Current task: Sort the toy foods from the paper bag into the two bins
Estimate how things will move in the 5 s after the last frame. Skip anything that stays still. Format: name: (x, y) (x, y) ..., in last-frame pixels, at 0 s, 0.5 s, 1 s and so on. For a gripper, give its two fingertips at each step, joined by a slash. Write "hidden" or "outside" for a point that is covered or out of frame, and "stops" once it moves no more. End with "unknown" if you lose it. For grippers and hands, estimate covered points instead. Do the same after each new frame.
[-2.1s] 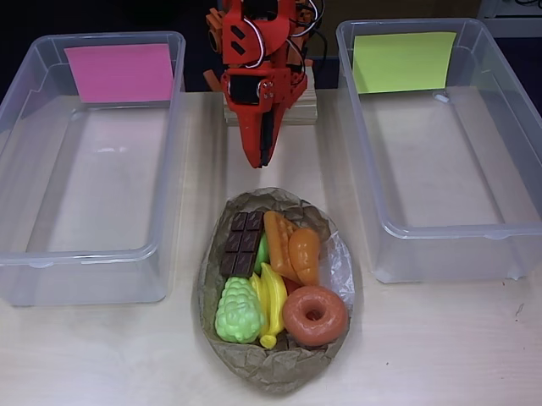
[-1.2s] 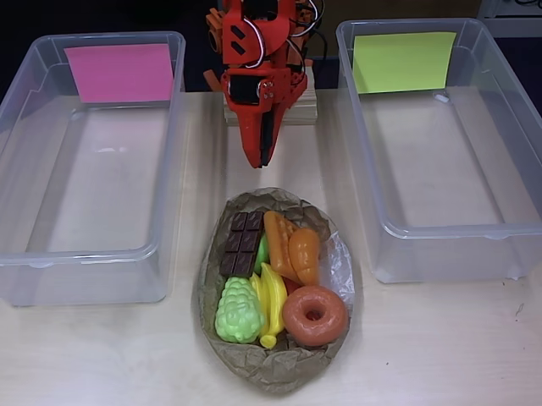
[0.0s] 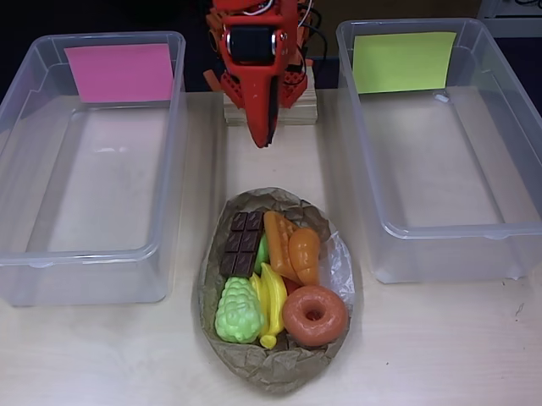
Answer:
orange toy waffle: (286, 247) (286, 247) (286, 247) (286, 247) (289, 247) (300, 249) (304, 229) (378, 160) (468, 79) (472, 89) (444, 126)
orange toy croissant: (304, 257) (304, 257) (304, 257) (304, 257) (308, 258) (327, 260) (323, 262) stops
gripper: (263, 142)/(263, 142) (307, 208)/(306, 209) (309, 206)/(276, 226) (293, 214)/(261, 227) (293, 228)/(267, 239) (293, 228)/(288, 230) (290, 206)/(286, 208) (320, 144)/(316, 146) (445, 61)/(442, 63) (463, 66)/(459, 68) (417, 119)/(413, 120)

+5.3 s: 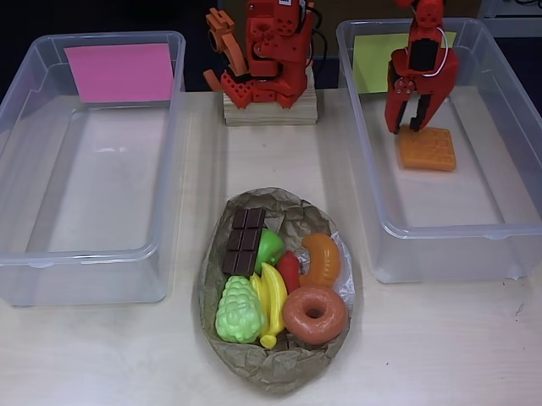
light green toy grapes: (240, 311) (240, 311) (240, 311) (240, 311) (240, 311) (240, 311) (240, 314) (256, 273) (272, 232) (246, 161) (141, 118)
gripper: (419, 130)/(409, 131) (417, 117)/(398, 119) (466, 115)/(453, 128) (382, 216)/(367, 230) (294, 260)/(255, 284) (276, 292)/(232, 322) (264, 308)/(225, 336) (268, 300)/(244, 322) (314, 268)/(294, 291) (266, 158)/(238, 173) (150, 91)/(117, 97)

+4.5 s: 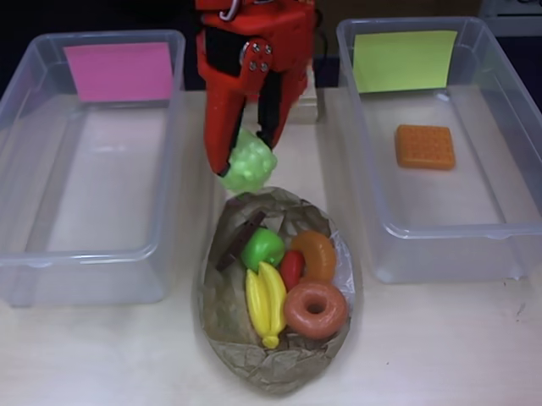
light green toy grapes: (246, 161) (141, 118) (104, 133) (108, 166) (108, 174) stops
gripper: (266, 158)/(238, 173) (150, 91)/(117, 97) (117, 130)/(90, 140) (122, 154)/(88, 174) (123, 146)/(86, 168) (126, 116)/(83, 129) (246, 151)/(205, 166) (294, 219)/(255, 229) (273, 248)/(236, 255) (262, 242)/(231, 247) (258, 239)/(246, 241)

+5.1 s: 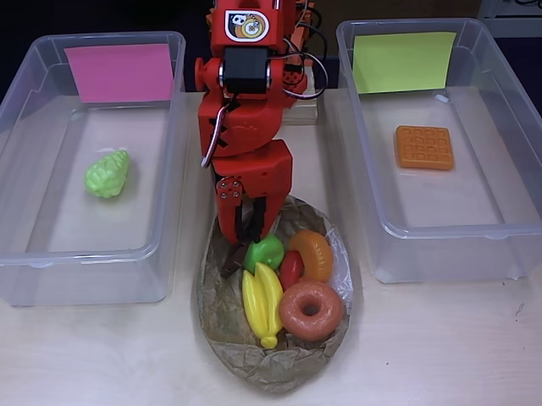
brown toy chocolate bar: (241, 245) (266, 228) (290, 211) (411, 116) (434, 125) (402, 163) (389, 179) stops
gripper: (257, 236)/(249, 237) (257, 221)/(256, 221) (282, 199)/(282, 200) (411, 93)/(411, 93) (454, 96)/(454, 96) (396, 162)/(395, 162) (411, 175)/(405, 176) (450, 139)/(443, 142) (433, 150)/(430, 156) (278, 198)/(248, 217) (281, 227)/(242, 257)

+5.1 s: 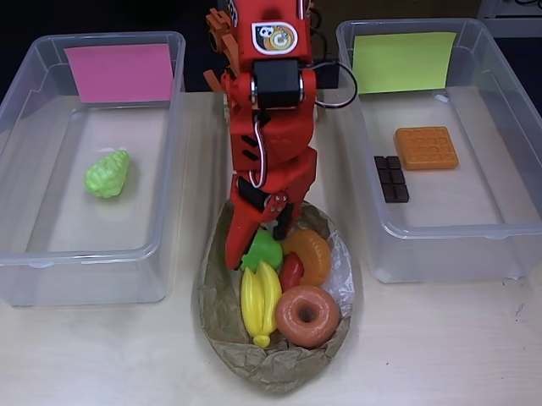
green toy apple: (260, 251) (263, 253) (271, 248) (264, 176) (132, 127) (104, 184) (115, 204) (121, 209) (139, 203) (151, 196) (148, 202)
gripper: (280, 234)/(242, 263) (282, 240)/(247, 265) (283, 236)/(258, 258) (280, 168)/(251, 191) (161, 124)/(119, 133) (123, 171)/(91, 186) (135, 187)/(100, 211) (138, 185)/(98, 216) (121, 130)/(84, 149) (195, 121)/(178, 126) (322, 199)/(306, 204)

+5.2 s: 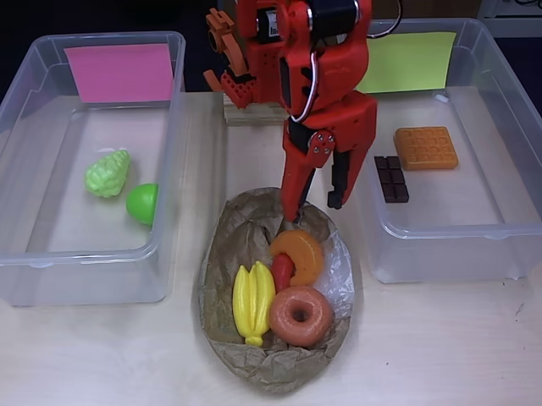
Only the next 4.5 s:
orange toy waffle: (426, 148) (426, 148) (426, 148) (426, 148) (426, 148) (426, 148) (426, 148) (426, 148) (419, 148) (414, 148)
green toy apple: (147, 204) (145, 208) (144, 213) (142, 217) stops
orange toy croissant: (301, 256) (303, 256) (306, 255) (308, 255) (336, 190) (365, 125) (393, 60) (439, 85) (436, 116) (445, 127)
gripper: (336, 209)/(305, 220) (331, 227)/(296, 245) (323, 238)/(292, 257) (319, 240)/(306, 247) (311, 222)/(300, 226) (297, 127)/(284, 127) (407, 55)/(394, 57) (463, 76)/(452, 79) (453, 112)/(438, 114) (443, 100)/(413, 102)

